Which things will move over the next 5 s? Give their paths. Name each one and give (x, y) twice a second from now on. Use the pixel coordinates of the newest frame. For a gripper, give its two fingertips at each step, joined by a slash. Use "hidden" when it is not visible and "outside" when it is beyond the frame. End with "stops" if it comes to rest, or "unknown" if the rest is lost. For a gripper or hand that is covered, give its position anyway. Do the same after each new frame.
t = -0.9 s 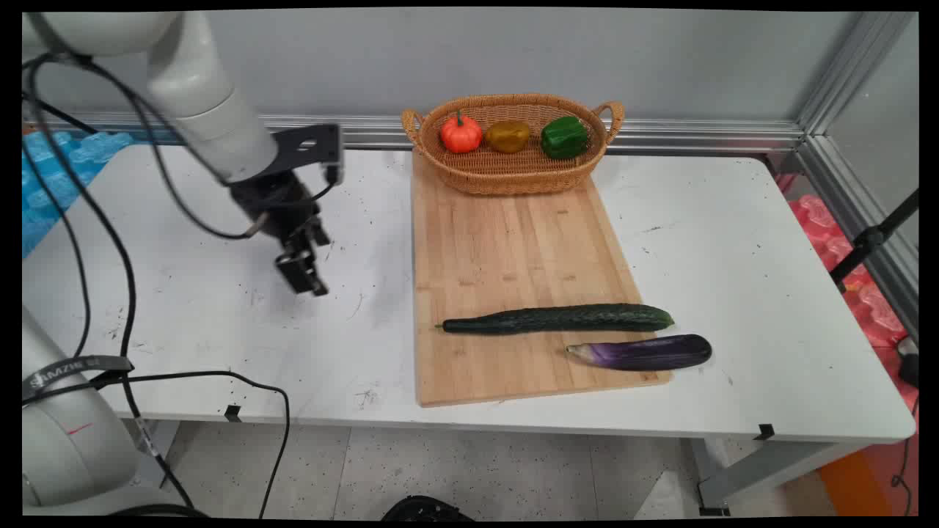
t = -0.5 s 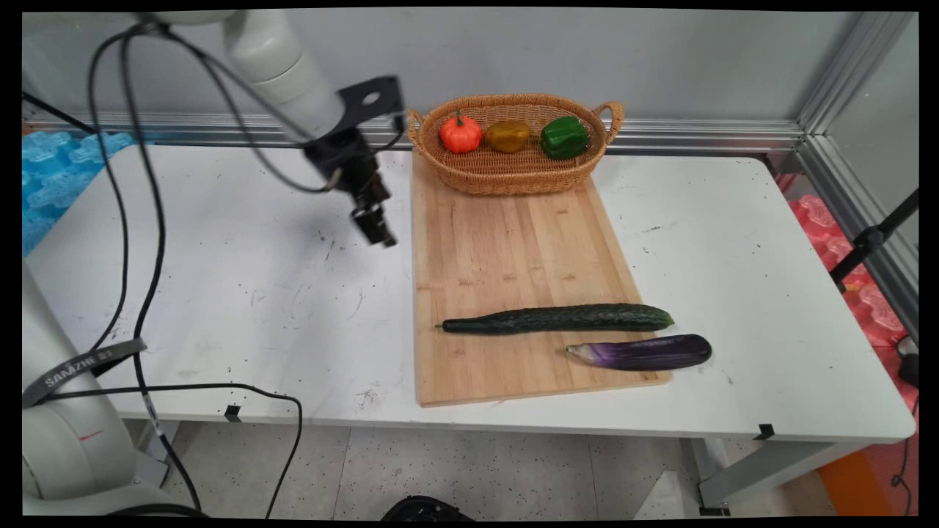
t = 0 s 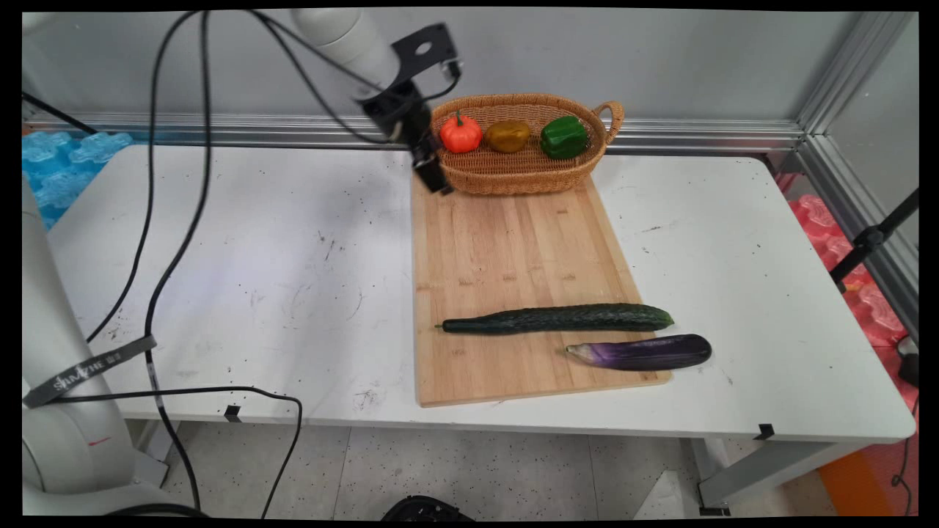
yellow-brown potato: (508, 136) (508, 136) (508, 136) (508, 136) (508, 136) (508, 136) (511, 135) (521, 123) (536, 115) (556, 119) (560, 152)
black two-finger gripper: (445, 192)/(439, 153) (479, 154)/(473, 118) (500, 136)/(493, 103) (509, 132)/(502, 100) (512, 138)/(506, 107) (513, 145)/(509, 117) (517, 145)/(514, 123) (527, 136)/(524, 117) (545, 129)/(541, 109) (565, 134)/(561, 112) (569, 167)/(565, 145)

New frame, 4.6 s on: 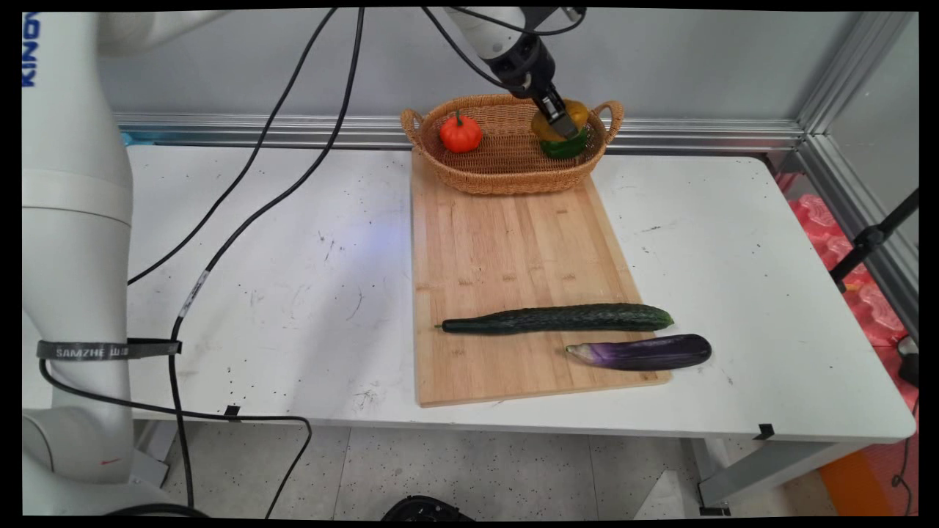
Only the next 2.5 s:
yellow-brown potato: (560, 120) (560, 159) (560, 199) (570, 231) (578, 246) (582, 255)
black two-finger gripper: (569, 135)/(565, 113) (569, 175)/(566, 153) (569, 216)/(566, 193) (577, 249)/(574, 224) (584, 264)/(581, 239) (589, 274)/(585, 245)

